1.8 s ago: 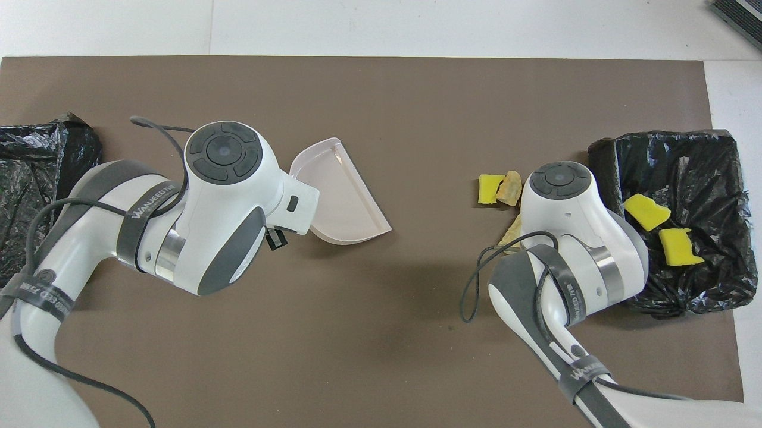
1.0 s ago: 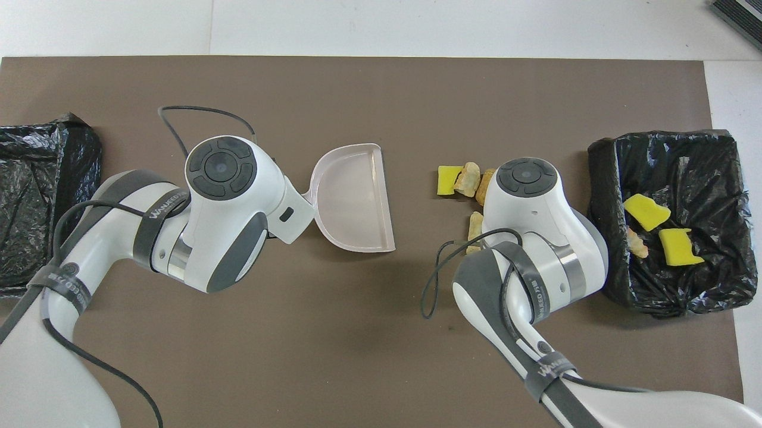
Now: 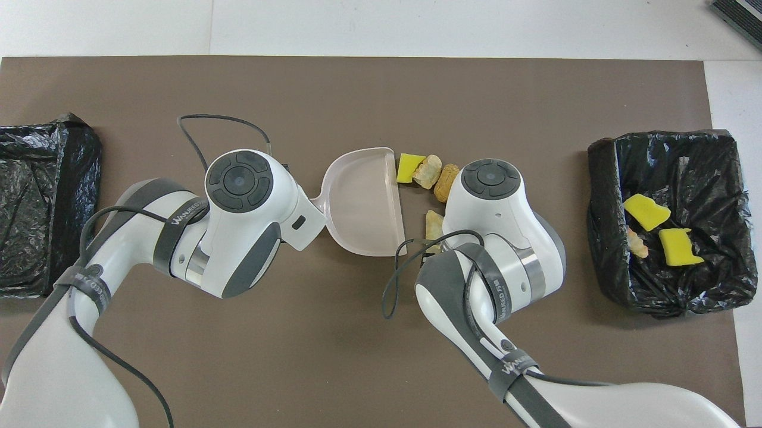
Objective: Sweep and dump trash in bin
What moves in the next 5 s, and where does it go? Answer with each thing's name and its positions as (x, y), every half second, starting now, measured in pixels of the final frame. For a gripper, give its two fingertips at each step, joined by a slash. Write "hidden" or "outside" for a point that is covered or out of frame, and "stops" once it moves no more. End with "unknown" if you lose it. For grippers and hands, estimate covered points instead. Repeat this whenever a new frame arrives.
pale pink dustpan: (350, 203) (357, 201) (358, 201) (357, 198) (345, 185) (312, 168) (207, 160) (116, 175) (0, 222) (0, 216) (0, 214)
beige hand brush: hidden hidden hidden (466, 253) (442, 265) hidden (360, 348) (364, 348) (379, 355) (388, 357) (388, 357)
yellow sponge piece: (411, 168) (365, 178) (357, 180) (350, 176) (338, 163) (303, 145) (203, 135) (133, 139) hidden hidden hidden
pale dumpling-shaped food piece: (427, 171) (389, 164) (382, 163) (375, 158) (361, 144) (330, 125) (237, 116) (146, 126) (21, 170) hidden (0, 160)
golden brown nugget: (446, 183) (396, 181) (388, 184) (383, 180) (372, 165) (341, 147) (244, 141) (152, 154) (22, 200) (0, 193) (3, 183)
striped bread piece: (435, 231) (376, 231) (371, 231) (367, 225) (354, 213) (323, 198) (221, 194) (127, 211) (1, 256) hidden (0, 228)
robot's left gripper: (292, 212)/(291, 197) (302, 211)/(302, 196) (302, 211)/(302, 196) (299, 209)/(298, 195) (276, 193)/(275, 178) (214, 172)/(213, 156) (114, 169)/(115, 153) outside/(2, 168) outside outside outside
robot's right gripper: (420, 287)/(407, 285) (387, 297)/(374, 295) (415, 303)/(401, 303) (472, 304)/(457, 305) (447, 315)/(432, 315) (373, 370)/(359, 369) (367, 387)/(354, 387) (372, 388)/(359, 388) (388, 397)/(374, 397) (402, 378)/(360, 377) (437, 301)/(384, 297)

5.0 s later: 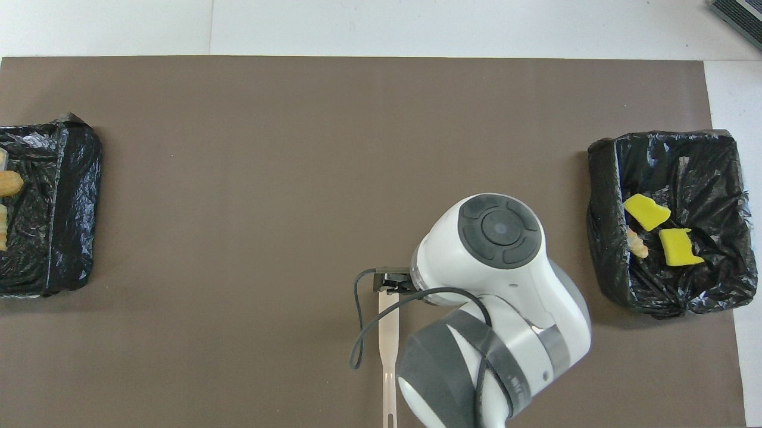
pale pink dustpan: (0, 214) hidden hidden (0, 196) (31, 186) (163, 156) (249, 148) (324, 149) (370, 160) (382, 167) (382, 166)
pale dumpling-shaped food piece: (0, 160) (13, 165) (6, 172) hidden hidden hidden (6, 146) stops
golden brown nugget: (4, 183) (25, 194) (40, 195) (43, 195) hidden (43, 195) hidden (43, 195) stops
striped bread piece: (0, 228) (30, 232) (29, 234) hidden hidden (29, 234) hidden (29, 234) stops
robot's left gripper: outside outside outside outside outside (118, 204)/(104, 192) (239, 207)/(222, 202) (338, 215)/(322, 214) (381, 222)/(366, 222) (384, 208)/(351, 207) (325, 185)/(275, 188)
robot's right gripper: (439, 298)/(387, 294) (538, 205)/(485, 204) (662, 173)/(602, 173) (695, 172)/(633, 173) (722, 171)/(660, 170) (732, 183)/(669, 181) (725, 200)/(663, 199) stops

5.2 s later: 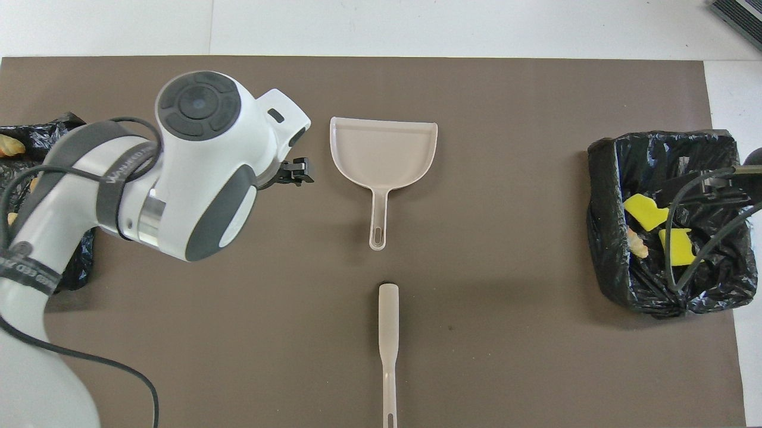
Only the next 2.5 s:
robot's left gripper: (279, 176)/(227, 177) (153, 175)/(94, 168) (92, 204)/(28, 196) (80, 217)/(14, 206) (74, 224)/(8, 213) (72, 223)/(5, 212)

